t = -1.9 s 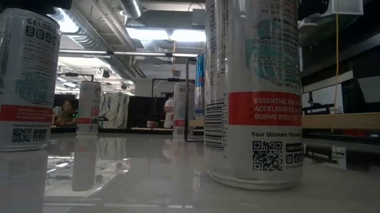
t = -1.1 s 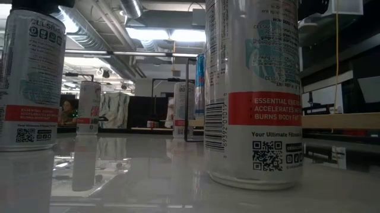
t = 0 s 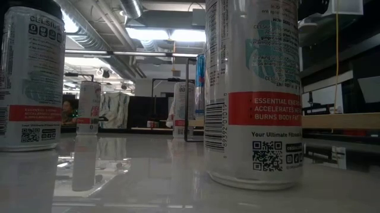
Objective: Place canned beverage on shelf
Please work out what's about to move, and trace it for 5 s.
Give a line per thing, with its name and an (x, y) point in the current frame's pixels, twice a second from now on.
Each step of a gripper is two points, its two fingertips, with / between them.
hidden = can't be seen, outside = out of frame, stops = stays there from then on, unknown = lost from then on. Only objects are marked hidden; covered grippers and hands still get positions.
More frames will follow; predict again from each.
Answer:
red soda can: hidden (15, 104) (15, 104) (15, 97) (15, 82) (23, 67) (60, 70) (119, 69) (156, 49) (181, 26) (201, 28)
robot's left gripper: outside outside/(2, 71) outside/(2, 72) outside outside/(0, 60) outside/(25, 46) (42, 59)/(69, 55) (109, 63)/(127, 50) (134, 50)/(147, 29) (159, 33)/(167, 2) (188, 22)/outside

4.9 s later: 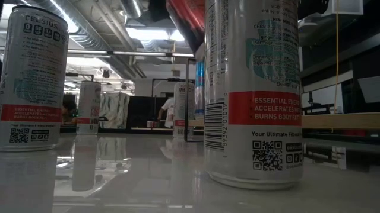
red soda can: (199, 25) (211, 41) (215, 65) (216, 75) (217, 77) (218, 77) (219, 78) (220, 78) hidden hidden hidden
robot's left gripper: (185, 21)/outside (209, 35)/(206, 16) (212, 55)/(208, 45) (213, 64)/(211, 57) (213, 64)/(211, 57) (213, 64)/(211, 57) (217, 63)/(217, 54) (217, 62)/(218, 53) (221, 60)/(223, 51) (224, 59)/(226, 49) (225, 58)/(228, 48)

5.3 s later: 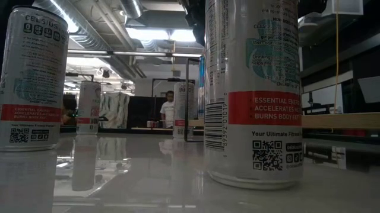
robot's left gripper: (225, 58)/(228, 48) (224, 65)/(228, 56) (225, 65)/(229, 55) (223, 61)/(228, 50) (218, 38)/(223, 19) (205, 31)/(209, 3) (212, 57)/(217, 32) (225, 68)/(237, 50) (224, 67)/(236, 50) (215, 20)/outside (167, 6)/outside

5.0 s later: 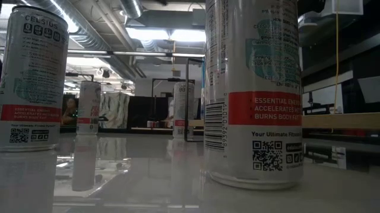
white Celsius Peach Vibe can: (88, 108) (88, 108) (88, 108) (88, 108) (88, 108) (89, 108) (91, 108) (103, 102) (131, 70) (142, 63) (136, 78)
robot's left gripper: (167, 6)/outside (116, 26)/(133, 20) (97, 52)/(114, 51) (81, 79)/(99, 81) (85, 83)/(103, 86) (82, 93)/(100, 96) (85, 96)/(99, 98) (96, 94)/(106, 94) (129, 60)/(136, 54) (143, 48)/(147, 37) (139, 71)/(135, 66)

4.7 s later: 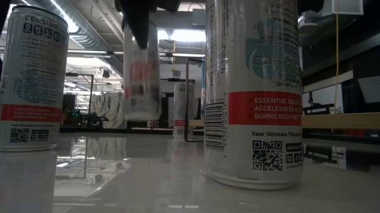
white Celsius Peach Vibe can: (142, 70) (132, 83) (132, 82) (131, 93) stops
robot's left gripper: (143, 58)/(144, 49) (138, 71)/(134, 66) (138, 71)/(134, 65) (139, 70)/(134, 61) (136, 48)/(133, 32) (122, 15)/outside (90, 6)/outside (102, 19)/outside (108, 33)/(123, 8) (112, 34)/(129, 9) (116, 64)/(137, 52)

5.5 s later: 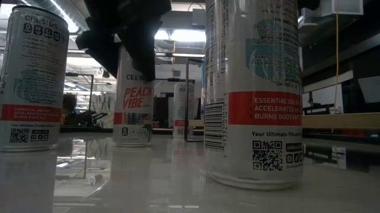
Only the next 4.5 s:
white Celsius Peach Vibe can: (134, 94) (138, 94) (163, 46) (188, 4) (188, 8) (200, 5) hidden hidden hidden hidden
robot's left gripper: (128, 85)/(151, 81) (134, 82)/(151, 79) (158, 40)/(172, 26) outside (184, 7)/outside outside outside outside outside outside
robot's right gripper: outside/(281, 13) outside/(281, 13) outside outside outside outside outside outside outside outside

